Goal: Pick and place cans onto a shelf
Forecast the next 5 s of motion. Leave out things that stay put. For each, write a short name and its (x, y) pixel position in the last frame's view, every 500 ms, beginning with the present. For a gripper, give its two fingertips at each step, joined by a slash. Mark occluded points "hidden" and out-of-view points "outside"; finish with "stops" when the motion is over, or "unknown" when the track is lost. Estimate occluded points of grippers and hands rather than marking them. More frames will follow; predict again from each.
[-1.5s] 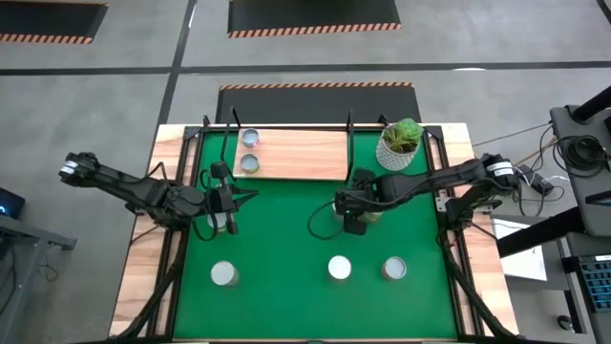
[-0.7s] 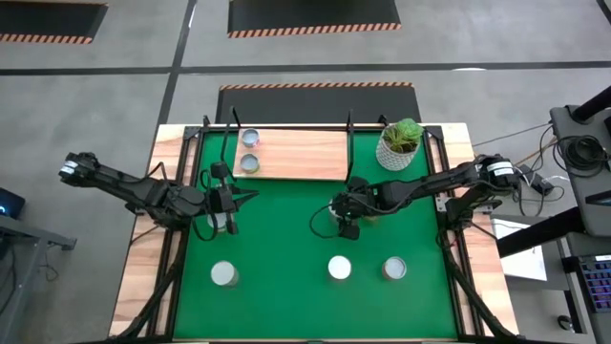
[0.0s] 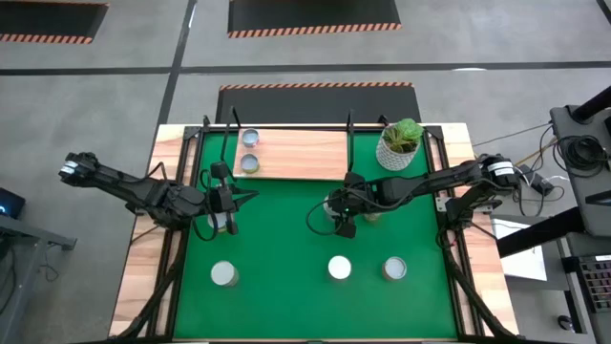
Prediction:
tall silver-topped can: (333, 205) (320, 187) (307, 168) (297, 153) (296, 154) (295, 154) (295, 151) (296, 149) (296, 144) stops
robot's right gripper: (326, 217)/(329, 199) (314, 203)/(317, 183) (296, 174)/(298, 154) (292, 152)/(293, 134) (291, 153)/(291, 135) (291, 154)/(291, 135) (296, 152)/(296, 133) (294, 172)/(293, 159) (292, 153)/(292, 153) (293, 142)/(293, 142) (297, 169)/(297, 169)

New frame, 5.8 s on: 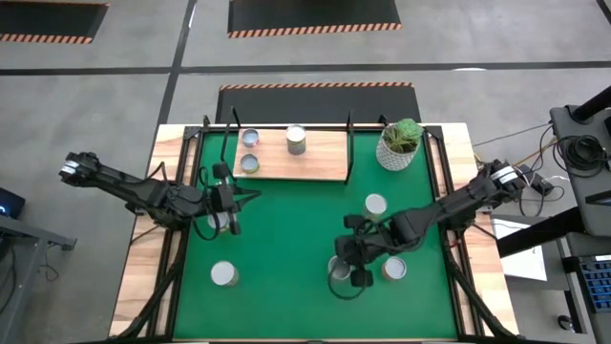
can with orange and green label: (339, 269) (339, 269) (338, 269) (332, 257) (318, 218) (304, 179) (299, 170) (297, 166) stops
robot's right gripper: (335, 261)/(335, 260) (343, 281)/(340, 261) (349, 287)/(345, 261) (334, 291)/(329, 268) (317, 262)/(314, 241) (298, 183)/(299, 164) (293, 169)/(295, 152) (291, 166)/(292, 146) (305, 170)/(306, 156) (300, 167)/(300, 166) (299, 165)/(299, 165)

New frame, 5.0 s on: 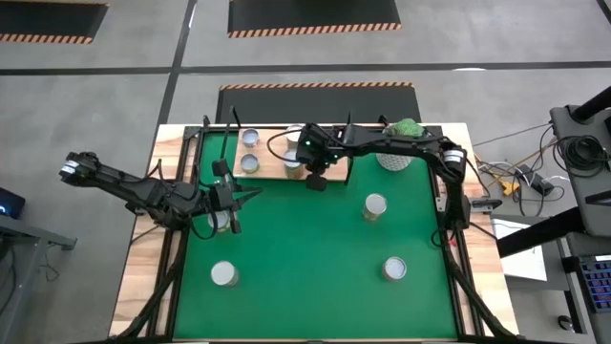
robot's left gripper: (263, 189)/(263, 189) (265, 196)/(265, 196) (279, 192)/(279, 192) (286, 176)/(286, 176) (288, 170)/(288, 170) (291, 170)/(291, 170) (283, 166)/(283, 166) stops
robot's right gripper: (299, 165)/(299, 165) (312, 197)/(312, 197) (349, 203)/(349, 203) (354, 203)/(354, 203) (353, 203)/(353, 203) (353, 203)/(353, 203) (355, 203)/(355, 203) (360, 207)/(361, 203) (369, 217)/(373, 199) (371, 222)/(375, 202) (364, 216)/(370, 200)

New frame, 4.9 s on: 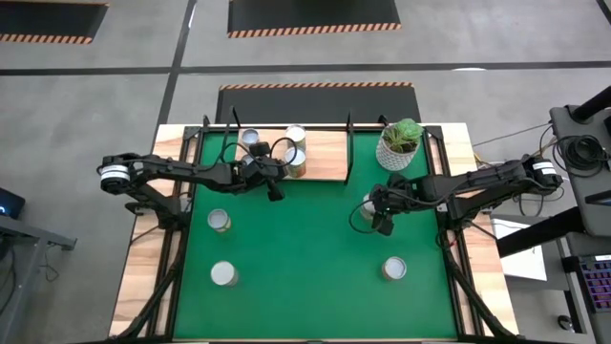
can with green label: (371, 206) (353, 195) (335, 184) (320, 172) (321, 161) stops
robot's left gripper: (285, 166)/(285, 166) (279, 173)/(279, 173) (272, 178)/(272, 178) (265, 174)/(265, 174) (263, 174)/(263, 174) stops
robot's right gripper: (365, 216)/(370, 199) (358, 212)/(362, 197) (342, 203)/(345, 186) (321, 172)/(325, 155) (318, 163)/(321, 148) (317, 166)/(320, 150) (320, 160)/(324, 143) (312, 151)/(312, 148) (314, 155)/(314, 155) (316, 157)/(316, 157) (310, 161)/(310, 161)

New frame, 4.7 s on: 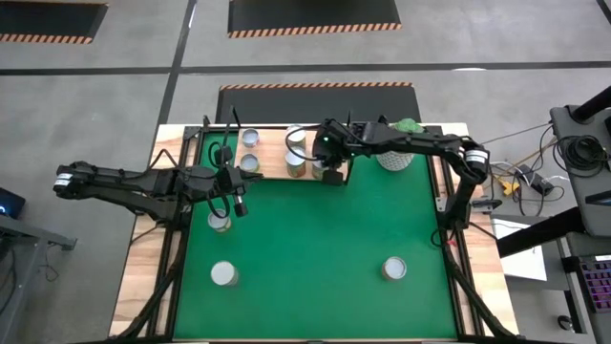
can with blue and yellow label: (224, 274) (224, 274) hidden hidden hidden hidden hidden (301, 239) (323, 221) (334, 211) (334, 211)
robot's left gripper: (263, 175)/(263, 175) (244, 193)/(244, 193) (247, 239)/(247, 239) (229, 276)/(231, 276) (215, 274)/(233, 281) (210, 266)/(234, 275) (215, 270)/(234, 277) (263, 234)/(280, 251) (280, 191)/(290, 207) (309, 224)/(313, 237) (323, 209)/(329, 221)
robot's right gripper: (315, 157)/(315, 157) (313, 184)/(313, 183) (323, 201)/(323, 201) (334, 198)/(334, 198) (336, 201)/(336, 200) (337, 207)/(337, 207) (338, 208)/(338, 207) (352, 204)/(352, 204) (372, 198)/(372, 198) (373, 190)/(373, 190) (373, 187)/(373, 186)

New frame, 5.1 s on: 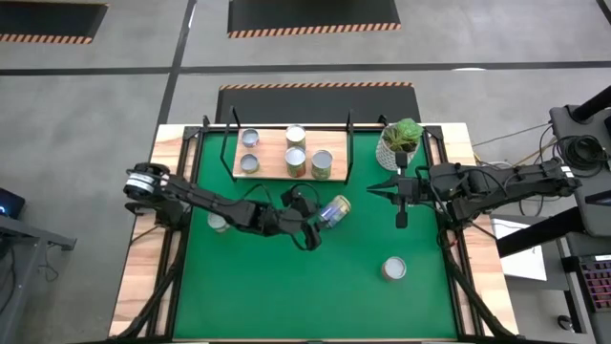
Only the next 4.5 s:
can with blue and yellow label: (334, 211) (334, 211) (333, 213) (324, 219) (315, 225) (306, 230) (302, 234) (301, 224) (301, 219) (301, 218)
robot's left gripper: (323, 207)/(330, 220) (331, 196)/(342, 215) (330, 204)/(340, 222) (331, 207)/(338, 221) (332, 210)/(338, 229) (301, 220)/(301, 242) (297, 226)/(296, 247) (296, 215)/(298, 236) (296, 210)/(299, 231) (296, 209)/(299, 232)
robot's right gripper: (373, 187)/(373, 186) (373, 187)/(373, 187) (373, 187)/(373, 187) (373, 187)/(373, 187) (373, 188)/(373, 188) (365, 196)/(365, 195) (338, 212)/(337, 204) (321, 230)/(315, 203) (305, 225)/(303, 200) (305, 225)/(303, 202)

